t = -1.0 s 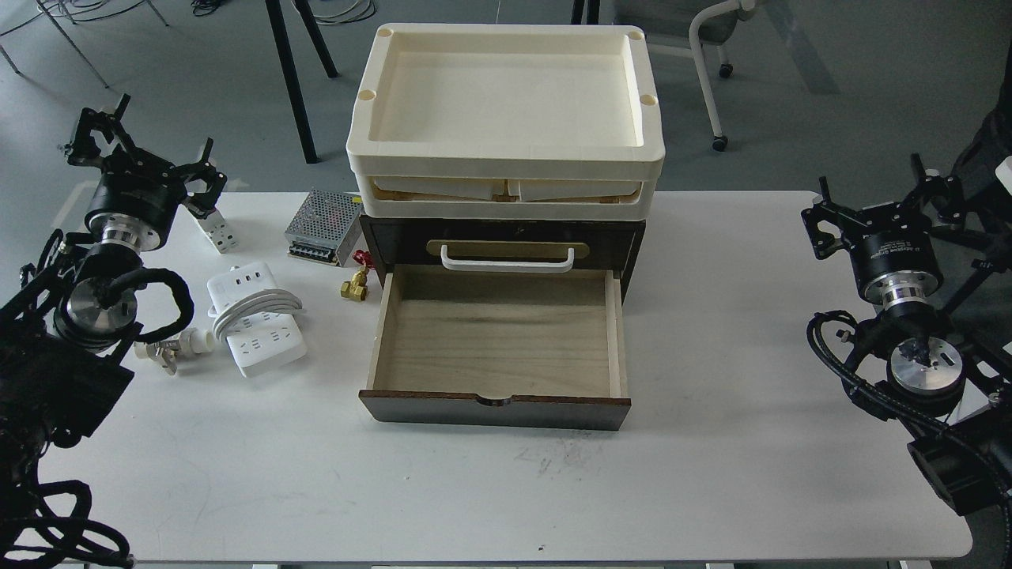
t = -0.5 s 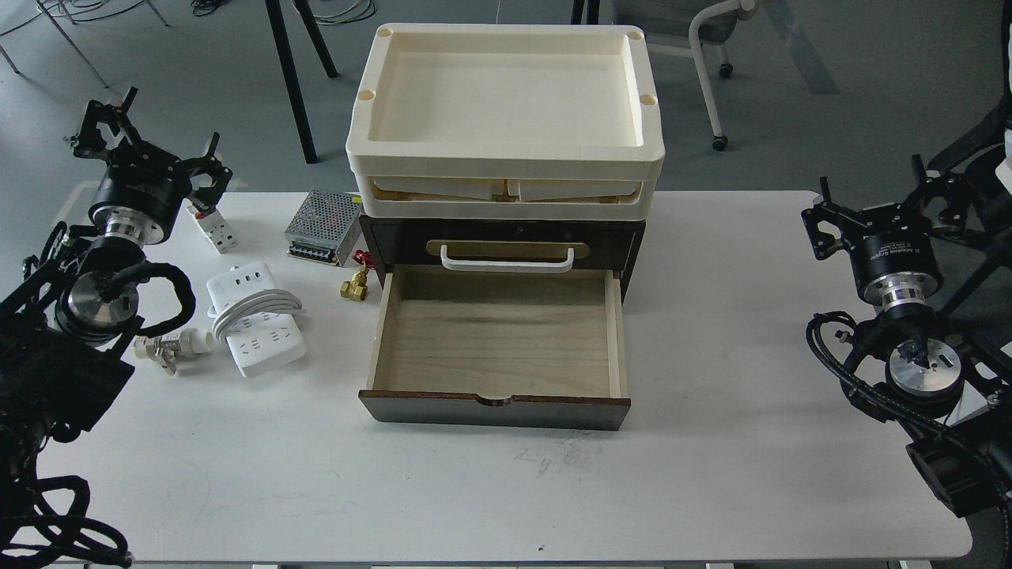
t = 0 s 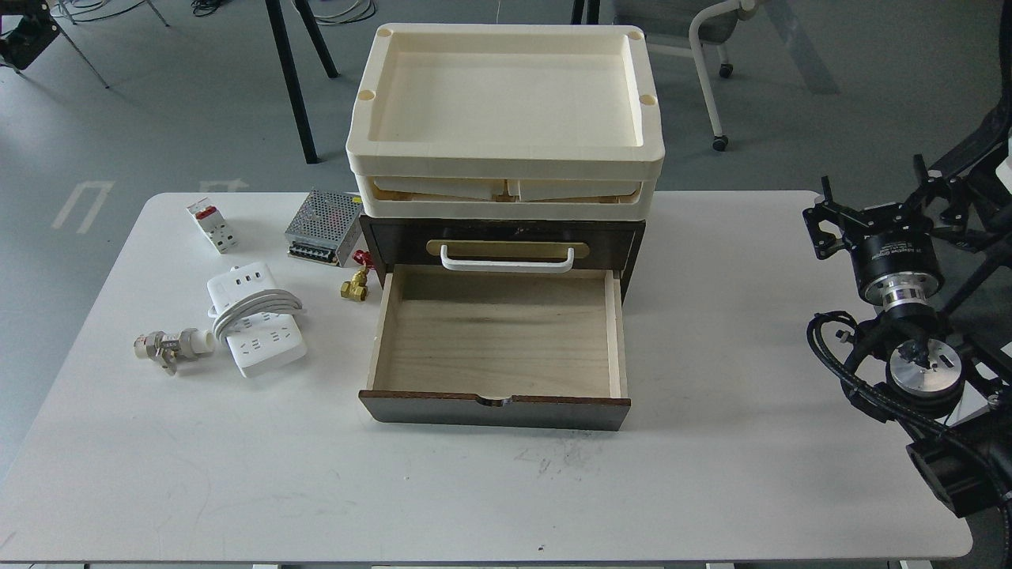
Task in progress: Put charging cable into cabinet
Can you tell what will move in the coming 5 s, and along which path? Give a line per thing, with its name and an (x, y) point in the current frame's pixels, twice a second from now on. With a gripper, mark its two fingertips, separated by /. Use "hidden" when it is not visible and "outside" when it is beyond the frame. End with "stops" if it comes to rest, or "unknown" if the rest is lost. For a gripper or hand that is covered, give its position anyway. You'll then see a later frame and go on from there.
white power strip with wrapped cable: (256, 319) (256, 319) (256, 319) (256, 319) (260, 318) (248, 301) (219, 263) (125, 114) (394, 156) (541, 293) (518, 371)
robot's left gripper: outside (184, 40)/(147, 63) (235, 279)/(188, 250) (260, 318)/(223, 291) (263, 318)/(247, 307) (260, 316)/(260, 315) (214, 268)/(213, 267) (100, 93)/(98, 92) (383, 88)/(382, 85) (569, 298)/(569, 295) (523, 366)/(522, 364)

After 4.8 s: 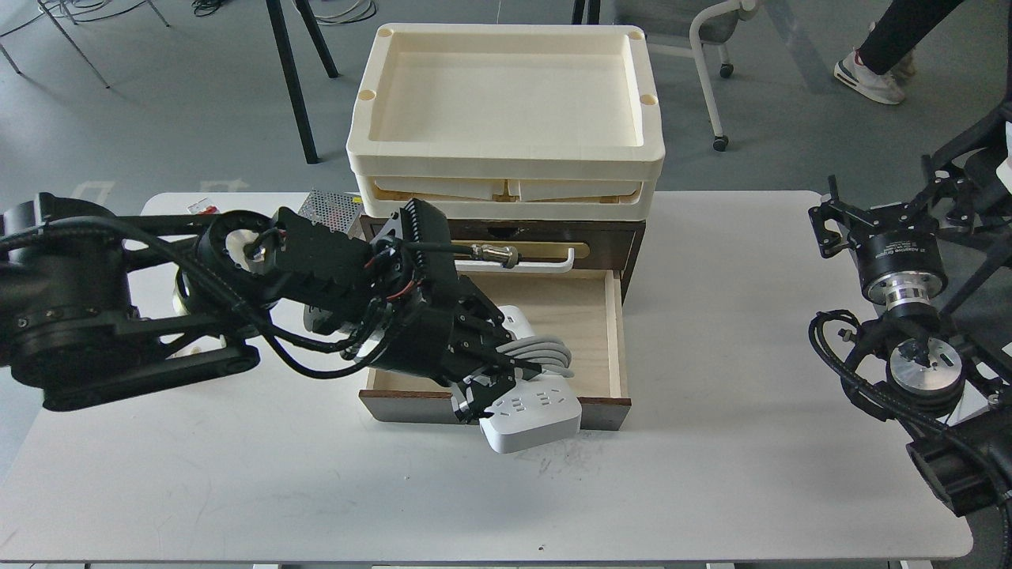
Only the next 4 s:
white power strip with wrapped cable: (520, 378) (515, 360) (501, 344) (492, 327) (496, 342) stops
robot's left gripper: (527, 377)/(527, 374) (528, 345)/(527, 343) (499, 340)/(497, 337) (498, 329)/(492, 323) (512, 320)/(479, 287) (604, 333)/(569, 297) outside outside (88, 128)/(168, 162)
robot's right gripper: (923, 156)/(836, 175) (928, 157)/(841, 175) (941, 156)/(852, 172) (945, 155)/(856, 171) (946, 155)/(857, 171) (945, 156)/(856, 171) (940, 157)/(851, 174) stops

